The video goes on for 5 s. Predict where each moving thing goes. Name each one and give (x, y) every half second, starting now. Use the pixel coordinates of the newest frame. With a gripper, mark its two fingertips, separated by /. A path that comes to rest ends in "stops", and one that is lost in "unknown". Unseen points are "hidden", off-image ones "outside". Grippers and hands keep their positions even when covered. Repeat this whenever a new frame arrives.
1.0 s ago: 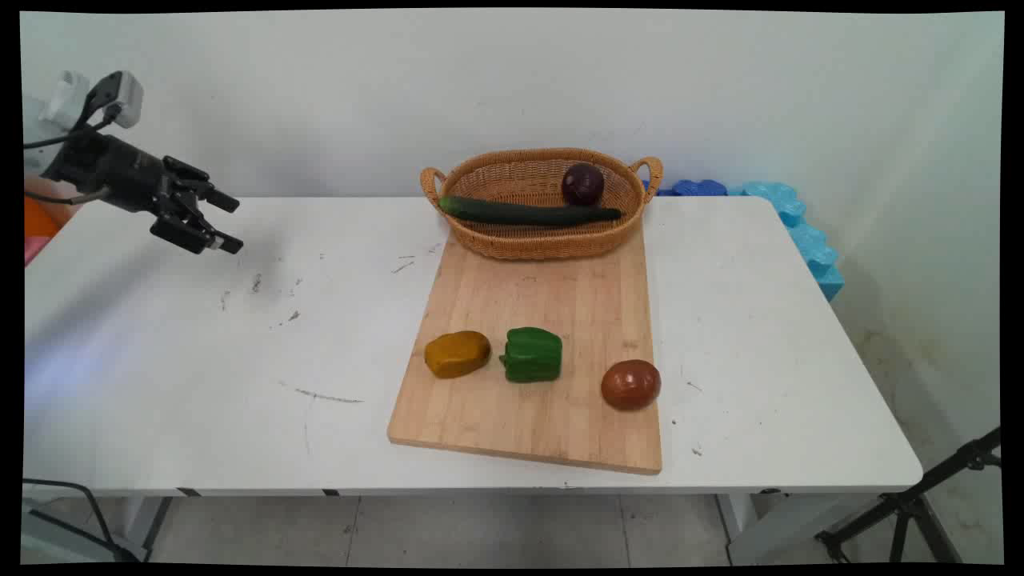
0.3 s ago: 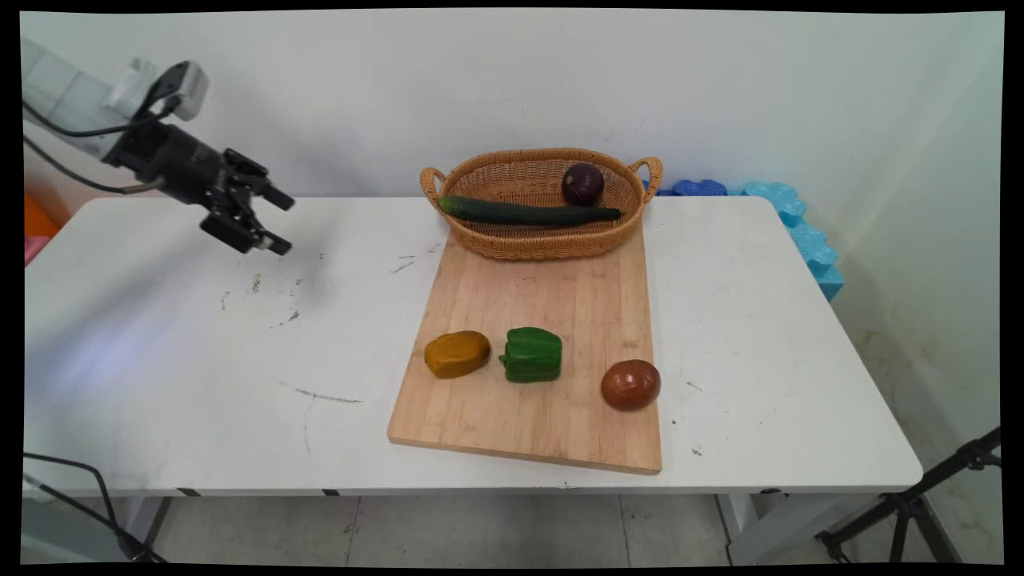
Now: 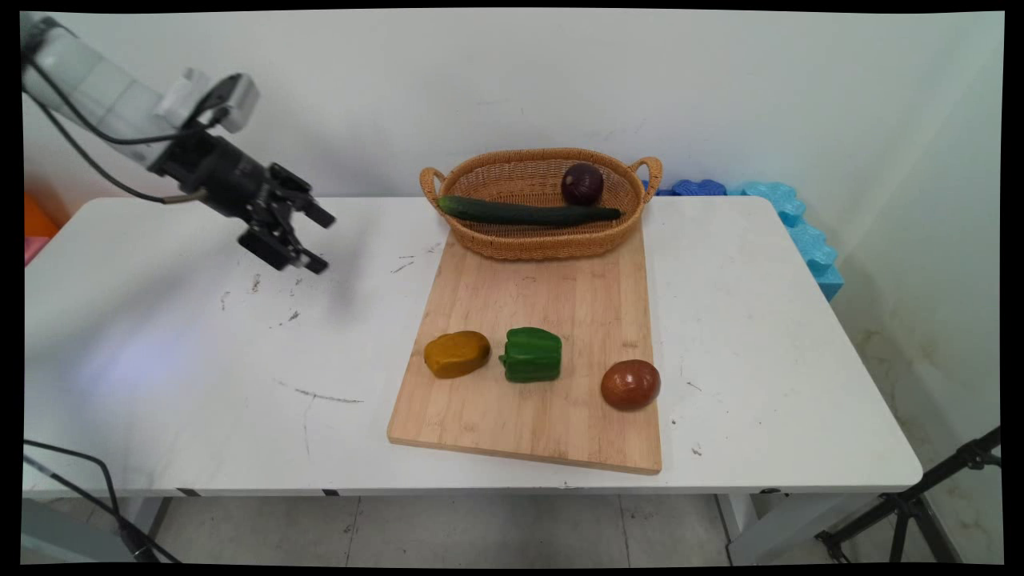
yellow-brown potato: (458, 354) (458, 354) (458, 354) (459, 352) (459, 349) (460, 337) (465, 297) (474, 235) (483, 173) (488, 165) (493, 189)
robot gripper: (325, 267)/(333, 222) (385, 313)/(396, 265) (432, 354)/(440, 306) (454, 361)/(456, 320) (470, 365)/(467, 331) (471, 353)/(468, 320) (474, 313)/(471, 281) (482, 249)/(480, 221) (490, 186)/(488, 160) (497, 175)/(491, 150) (504, 178)/(490, 142)

